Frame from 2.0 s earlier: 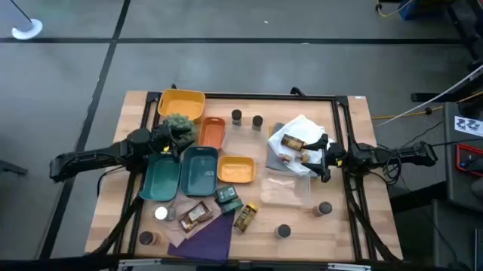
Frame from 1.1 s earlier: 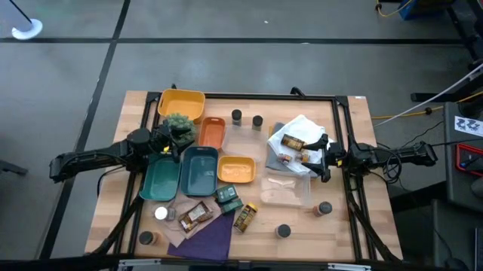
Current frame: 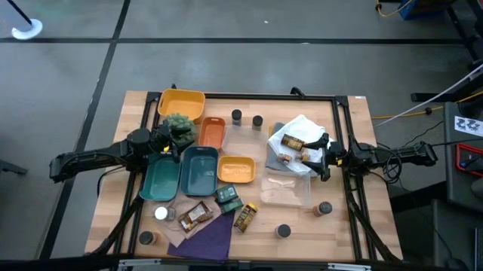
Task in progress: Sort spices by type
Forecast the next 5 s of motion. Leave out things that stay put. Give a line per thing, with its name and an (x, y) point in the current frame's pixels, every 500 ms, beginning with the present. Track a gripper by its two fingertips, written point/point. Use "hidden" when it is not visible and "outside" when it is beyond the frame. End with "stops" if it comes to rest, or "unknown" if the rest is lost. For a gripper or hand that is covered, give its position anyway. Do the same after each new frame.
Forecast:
robot's right gripper: (301, 161)/(301, 146) (301, 152)/(304, 138) (308, 140)/(313, 127) (306, 134)/(316, 122) (301, 128)/(311, 115) (282, 117)/(291, 105) (264, 118)/(270, 104) (256, 121)/(261, 107) (257, 125)/(260, 111) (255, 129)/(258, 116) (255, 125)/(257, 117)

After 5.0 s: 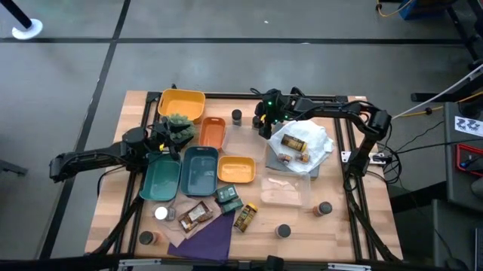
black-capped spice jar: (257, 123) (258, 117) (254, 123) (253, 133) (254, 137) stops
robot's right gripper: (255, 125)/(257, 117) (256, 117)/(259, 109) (251, 127)/(253, 117) (249, 135)/(252, 126) (251, 139)/(255, 130) (251, 140)/(256, 131) (250, 143)/(256, 131) (246, 133)/(251, 119) (237, 115)/(242, 102) (232, 120)/(237, 108) (231, 120)/(237, 108)

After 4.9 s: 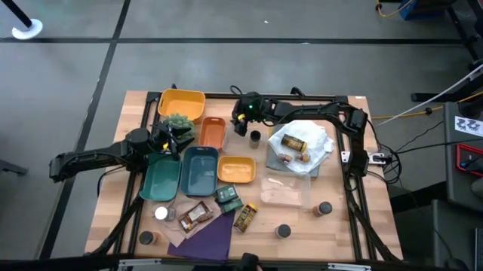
black-capped spice jar: (237, 118) (237, 118) hidden hidden (237, 118) (237, 118) (237, 111) (237, 113) (235, 122) (234, 131) (235, 132)
robot's right gripper: (231, 120)/(237, 108) (231, 120)/(237, 108) (226, 116)/(232, 104) (231, 117)/(237, 105) (232, 120)/(238, 108) (232, 118)/(236, 110) (233, 111)/(237, 102) (230, 118)/(233, 109) (228, 131)/(232, 122) (230, 129)/(234, 120) (232, 130)/(236, 121)

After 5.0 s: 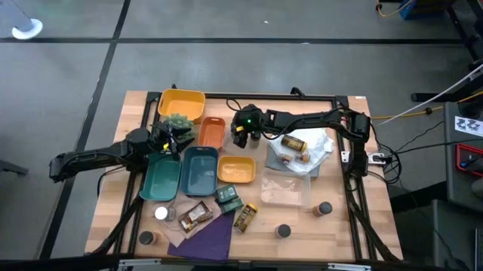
robot's left gripper: (191, 130)/(194, 139) (191, 130)/(194, 139) (191, 130)/(194, 139) (191, 130)/(194, 139) (190, 127)/(191, 138) (180, 128)/(180, 139) (184, 146)/(183, 156) (167, 175)/(174, 181) (150, 200)/(162, 205) (157, 206)/(168, 211) (156, 209)/(169, 213)
robot's right gripper: (232, 130)/(236, 121) (231, 131)/(236, 120) (232, 130)/(237, 119) (233, 125)/(238, 113) (236, 121)/(241, 109) (236, 121)/(241, 108) (236, 122)/(241, 110) (241, 123)/(245, 110) (244, 128)/(247, 115) stops

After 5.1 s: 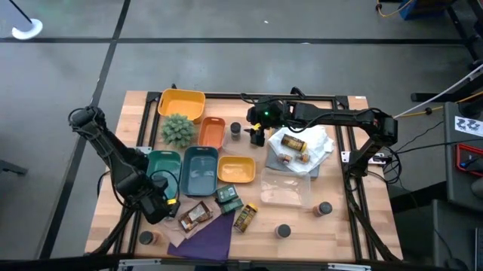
silver-capped spice jar: (165, 214) hidden hidden hidden hidden hidden (171, 207) (184, 179) (193, 143) (204, 120) (199, 98)
robot's left gripper: (156, 209)/(168, 213) (158, 210)/(170, 214) (159, 210)/(171, 215) (159, 210)/(171, 214) (160, 211)/(170, 215) (160, 212)/(170, 215) (160, 208)/(169, 210) (177, 179)/(184, 179) (184, 141)/(190, 141) (198, 122)/(205, 123) (192, 91)/(199, 92)

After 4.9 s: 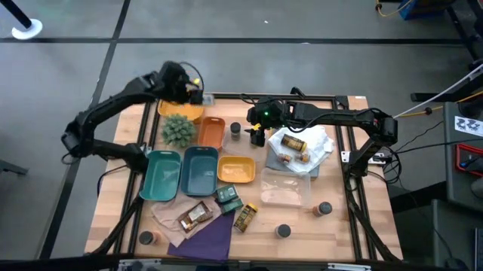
silver-capped spice jar: (203, 99) (185, 96) (185, 101) (186, 102) (187, 102) (186, 104) (186, 105) (186, 105) hidden (186, 105) (186, 105)
robot's left gripper: (195, 98)/(202, 99) (179, 94)/(187, 96) (181, 101)/(189, 103) (183, 100)/(191, 102) (183, 99)/(191, 102) (182, 99)/(191, 102) (182, 97)/(191, 101) (184, 87)/(193, 91) (192, 103)/(199, 111) (185, 143)/(193, 153) (199, 198)/(205, 209)

